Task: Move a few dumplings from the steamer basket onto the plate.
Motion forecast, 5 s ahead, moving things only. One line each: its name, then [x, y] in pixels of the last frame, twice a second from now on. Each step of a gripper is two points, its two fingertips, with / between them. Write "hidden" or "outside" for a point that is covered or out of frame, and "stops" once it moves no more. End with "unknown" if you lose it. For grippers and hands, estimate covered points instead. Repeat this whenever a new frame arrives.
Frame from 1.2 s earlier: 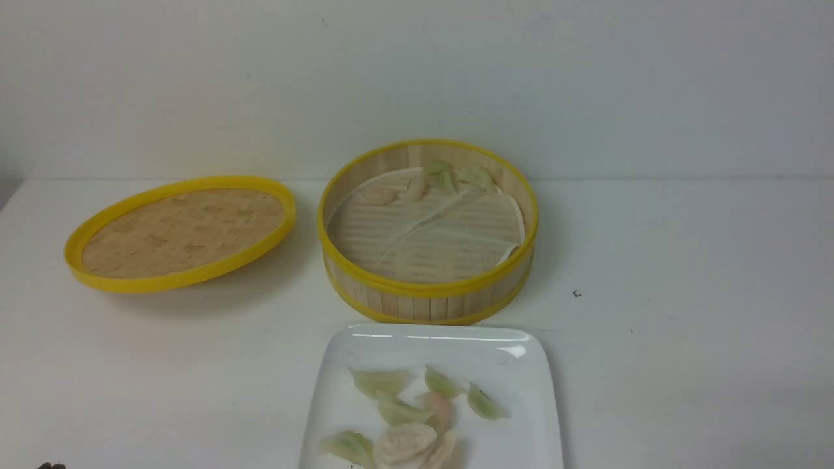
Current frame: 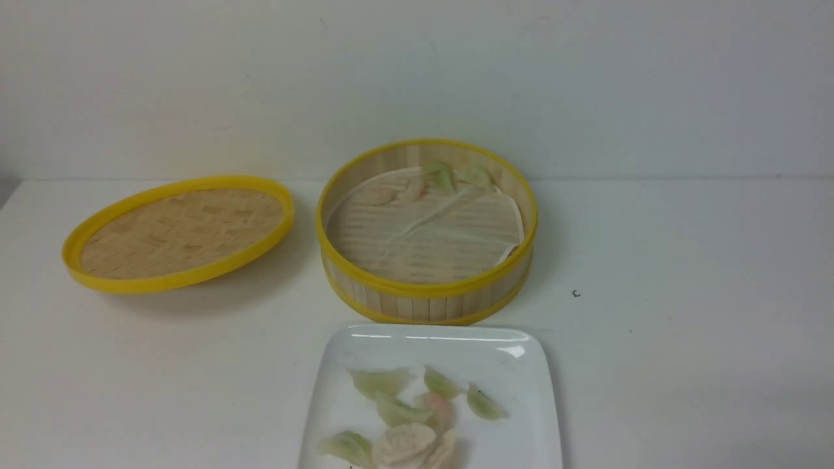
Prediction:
pale pink dumpling: [377, 195] [377, 195] [377, 195] [377, 195] [377, 195] hidden hidden hidden [405, 380] stops
robot's left gripper: outside [93, 185]/[93, 185] [321, 182]/[321, 182] [373, 176]/[373, 177] [377, 175]/[396, 197] [383, 198]/[390, 206] [351, 142]/[362, 149] [365, 373]/[377, 384] [407, 295]/[458, 326] [387, 140]/[429, 152] [393, 180]/[426, 195]

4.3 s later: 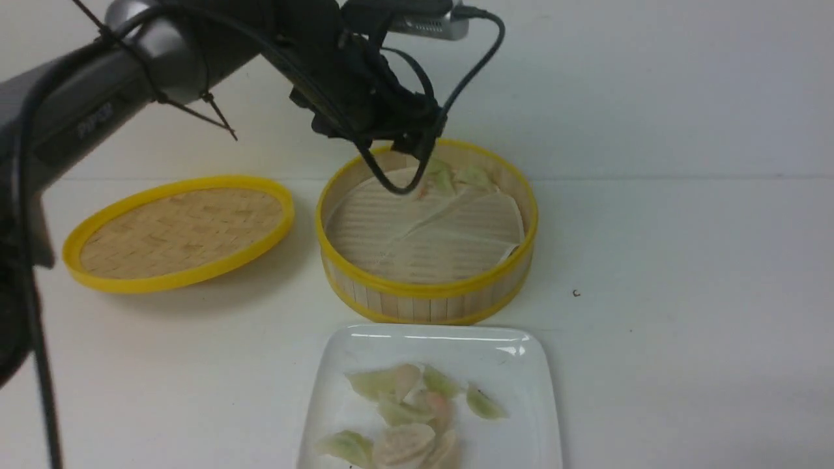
pale pink dumpling: [416, 188] hidden hidden hidden hidden hidden [442, 453] stops
robot's left gripper: [380, 142]/[429, 154] [389, 176]/[425, 193] [396, 189]/[408, 195] [383, 136]/[400, 141] [391, 464]/outside [389, 431]/[420, 453] [282, 247]/[282, 247] [20, 383]/[20, 383] [17, 402]/[17, 402] [55, 460]/[55, 460] outside

